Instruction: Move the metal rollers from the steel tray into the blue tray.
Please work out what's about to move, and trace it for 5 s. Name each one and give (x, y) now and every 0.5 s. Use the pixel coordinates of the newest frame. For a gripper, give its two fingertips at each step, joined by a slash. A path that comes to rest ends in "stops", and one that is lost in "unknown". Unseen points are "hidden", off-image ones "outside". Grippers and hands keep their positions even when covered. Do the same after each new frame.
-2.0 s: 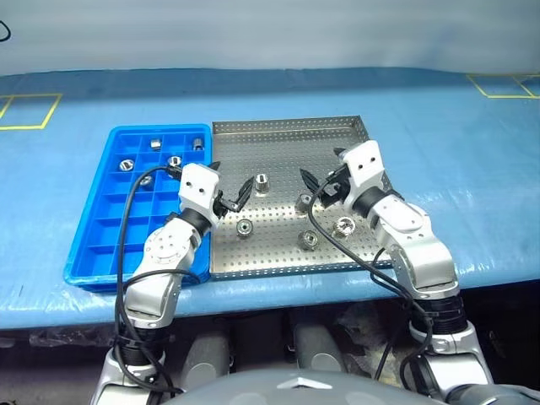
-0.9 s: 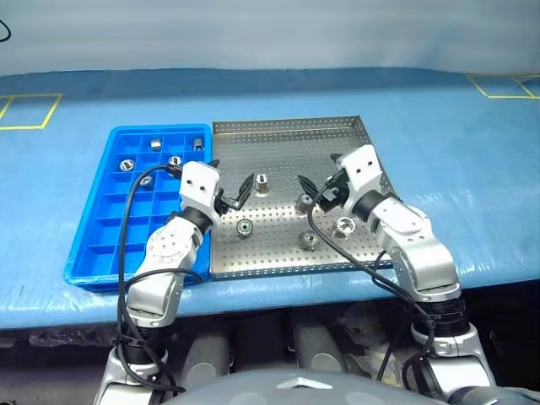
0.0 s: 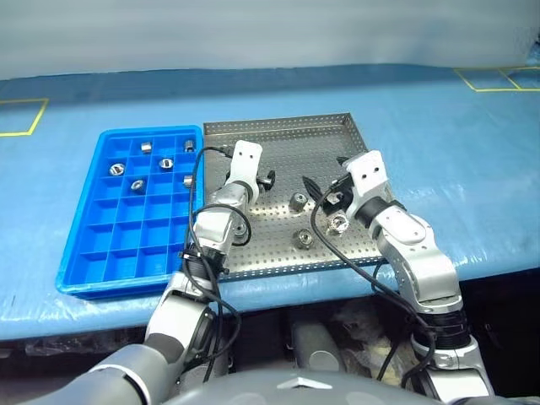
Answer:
shiny metal roller: hidden hidden hidden hidden hidden (147, 181) hidden hidden hidden (116, 208) (103, 216)
wide metal roller: (239, 230) (233, 230) (232, 230) (231, 230) (231, 230) (232, 230) (240, 229) (248, 227) (250, 227) (248, 227) (237, 229)
dark metal roller: (302, 239) (295, 237) (295, 237) (294, 237) (294, 237) (295, 237) (304, 238) (312, 240) (314, 240) (312, 240) (300, 238)
shiny metal roller: (345, 186) (336, 184) (335, 183) (335, 183) (334, 183) (336, 184) (347, 187) (358, 191) hidden hidden (343, 185)
left gripper: (235, 169)/(273, 170) (233, 175)/(271, 176) (234, 178)/(261, 181) (226, 179)/(245, 183) (180, 176)/(199, 181) (136, 181)/(154, 186) (119, 187)/(138, 190) (103, 193)/(121, 194) (120, 182)/(147, 184) (148, 161)/(188, 163) (216, 171)/(251, 188)
right gripper: (302, 176)/(337, 157) (306, 176)/(342, 157) (306, 175)/(341, 155) (305, 174)/(340, 154) (304, 178)/(338, 159) (300, 180)/(334, 160) (291, 181)/(323, 161) (282, 182)/(312, 161) (282, 181)/(312, 160) (284, 180)/(314, 159) (297, 178)/(330, 158)

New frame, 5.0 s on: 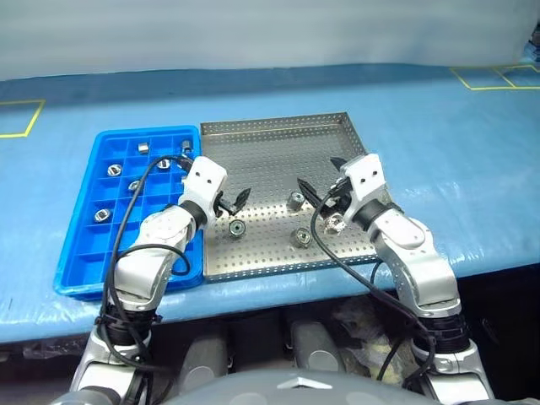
shiny metal roller: (103, 216) (94, 221) (94, 221) (93, 222) (91, 223) (91, 223) (91, 223) (91, 223) (91, 223) hidden hidden
wide metal roller: (237, 229) (232, 230) (232, 230) (231, 230) (229, 230) (229, 230) (229, 230) (232, 227) (231, 189) (164, 206) (133, 228)
left gripper: (216, 171)/(251, 188) (223, 201)/(256, 219) (225, 207)/(258, 226) (223, 211)/(252, 230) (221, 215)/(248, 235) (221, 215)/(248, 235) (224, 219)/(242, 235) (228, 220)/(243, 231) (225, 179)/(246, 189) (155, 198)/(177, 207) (126, 220)/(147, 225)
right gripper: (297, 178)/(330, 158) (300, 180)/(334, 161) (299, 177)/(333, 158) (299, 176)/(334, 157) (300, 175)/(334, 157) (300, 175)/(335, 157) (300, 174)/(336, 155) (302, 173)/(338, 154) (299, 170)/(334, 153) (287, 174)/(320, 155) (283, 177)/(315, 156)

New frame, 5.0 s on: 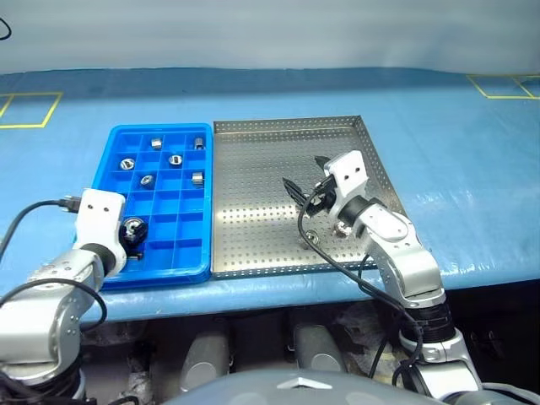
shiny metal roller: hidden (111, 210) (113, 209) (113, 208) (113, 208) (118, 207) (100, 219) (64, 250) (44, 267) (45, 265) (47, 263)
wide metal roller: (133, 228) (88, 235) (98, 246) (97, 258) (99, 261) (106, 261) (91, 276) (62, 309) (46, 327) stops
dark metal roller: (310, 239) (306, 239) (308, 239) (309, 239) (309, 239) (312, 240) (300, 239) (275, 235) (261, 233) (261, 232) (257, 230)
shiny metal roller: hidden hidden (355, 188) (355, 188) (355, 188) (359, 190) (341, 185) (308, 178) (290, 175) stops
left gripper: (126, 220)/(147, 225) (80, 227)/(103, 231) (90, 238)/(113, 242) (89, 250)/(113, 253) (85, 251)/(115, 255) (101, 207)/(144, 208) (258, 179)/(289, 201) (257, 194)/(286, 218) (257, 207)/(284, 231) (255, 218)/(278, 239) (257, 222)/(272, 235)
right gripper: (283, 177)/(315, 156) (282, 178)/(313, 157) (278, 179)/(309, 158) (277, 179)/(309, 158) (278, 177)/(309, 156) (281, 170)/(313, 149) (313, 162)/(354, 145) (323, 169)/(363, 156) stops

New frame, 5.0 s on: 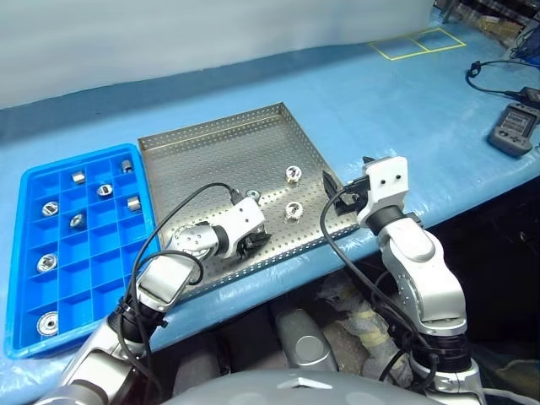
shiny metal roller: (47, 263) (51, 260) (63, 247) hidden hidden hidden hidden (106, 215) (100, 219) stops
wide metal roller: (49, 324) (51, 321) hidden hidden hidden hidden hidden (96, 269) (93, 273) stops
dark metal roller: (257, 230) (251, 224) (166, 206) (152, 215) (137, 224) (129, 232) (137, 234) (127, 235) (123, 240) stops
shiny metal roller: (293, 175) (296, 175) (310, 177) (327, 181) (344, 186) (354, 188) (355, 188) hidden hidden (340, 185) (340, 184)
left gripper: (257, 222)/(272, 235) (251, 215)/(268, 227) (168, 197)/(186, 205) (152, 207)/(172, 214) (136, 216)/(157, 223) (124, 215)/(151, 223) (128, 187)/(170, 191) (209, 168)/(246, 185) (212, 170)/(247, 188) (214, 172)/(249, 192) (214, 173)/(249, 193)
right gripper: (322, 170)/(363, 157) (321, 170)/(361, 156) (292, 176)/(327, 157) (285, 177)/(319, 157) (278, 177)/(311, 156) (275, 177)/(307, 156) (278, 175)/(310, 155) (292, 193)/(324, 183) (289, 197)/(323, 185) (320, 186)/(351, 172) (329, 186)/(350, 176)

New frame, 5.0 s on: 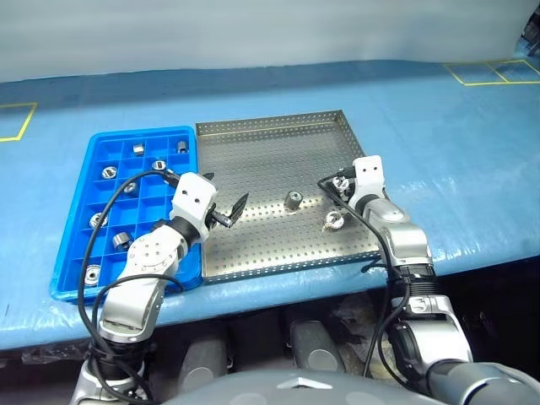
shiny metal roller: (99, 221) (96, 222) hidden hidden hidden hidden hidden hidden hidden hidden (134, 194)
wide metal roller: (91, 275) (88, 277) hidden (96, 270) hidden hidden hidden hidden hidden hidden (112, 243)
dark metal roller: (121, 241) hidden hidden (128, 237) (131, 235) (133, 234) (135, 233) (136, 233) (137, 232) (143, 225) (148, 219)
shiny metal roller: (340, 184) (327, 163) (268, 175) (219, 197) (199, 200) (197, 194) (195, 189) (197, 189) (198, 190) (197, 193) (196, 194)
left gripper: (214, 173)/(249, 193) (208, 171)/(243, 192) (166, 159)/(208, 175) (125, 152)/(172, 162) (118, 152)/(166, 161) (124, 157)/(170, 166) (130, 161)/(175, 170) (134, 161)/(178, 171) (125, 167)/(172, 176) (68, 206)/(123, 201) (24, 233)/(84, 217)
right gripper: (329, 186)/(350, 176) (314, 165)/(337, 158) (253, 180)/(275, 168) (205, 204)/(222, 187) (185, 209)/(202, 190) (185, 203)/(201, 184) (185, 198)/(199, 180) (186, 198)/(201, 180) (186, 198)/(201, 180) (185, 201)/(200, 183) (184, 203)/(199, 185)

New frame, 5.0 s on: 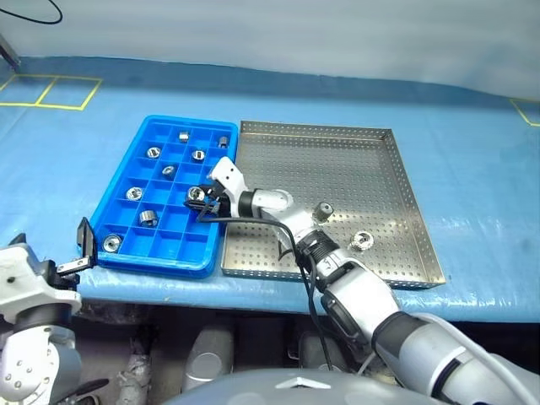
shiny metal roller: (134, 194) (137, 192) (139, 190) (147, 185) (154, 182) (154, 181) hidden (100, 213) (67, 236) stops
wide metal roller: (112, 243) (114, 240) (116, 237) (122, 233) (128, 229) (128, 228) hidden hidden (52, 298) stops
dark metal roller: (148, 219) (150, 217) (151, 215) (158, 211) (164, 207) (167, 206) hidden hidden (93, 255) stops
shiny metal roller: (196, 194) (188, 196) (180, 198) (178, 187) (187, 182) (190, 183) (189, 191) hidden (126, 224) stops
left gripper: (24, 233)/(84, 217) (38, 233)/(96, 218) (52, 234)/(108, 220) (59, 240)/(114, 227) (58, 241)/(114, 227) (61, 230)/(117, 219) (123, 174)/(171, 178) (179, 151)/(219, 163) (211, 156)/(246, 170) stops
right gripper: (184, 203)/(199, 185) (177, 205)/(191, 186) (171, 208)/(183, 188) (170, 197)/(182, 177) (179, 192)/(190, 172) (175, 188)/(188, 161) (235, 153)/(255, 129) (292, 162)/(319, 144) (304, 204)/(332, 191) (295, 214)/(324, 201) (302, 225)/(326, 213)

